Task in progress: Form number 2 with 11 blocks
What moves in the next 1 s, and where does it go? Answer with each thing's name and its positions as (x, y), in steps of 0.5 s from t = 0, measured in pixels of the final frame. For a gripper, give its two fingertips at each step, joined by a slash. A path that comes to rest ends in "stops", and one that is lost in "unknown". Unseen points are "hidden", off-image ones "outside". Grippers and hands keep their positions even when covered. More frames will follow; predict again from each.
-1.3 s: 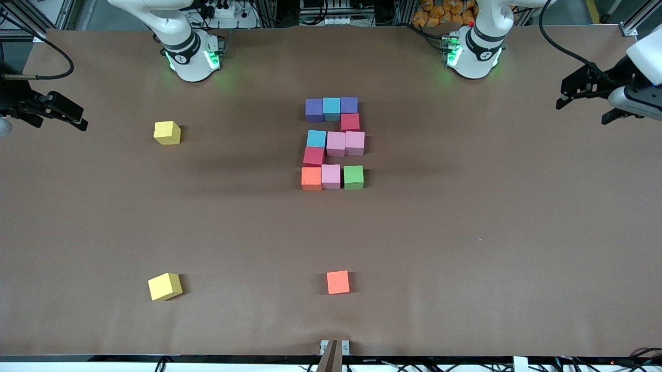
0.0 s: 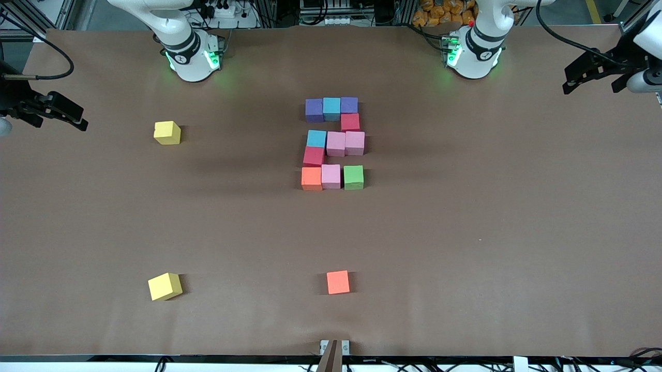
robot's left gripper: (565, 92)/(610, 90) (555, 94)/(599, 91) (552, 96)/(596, 93)

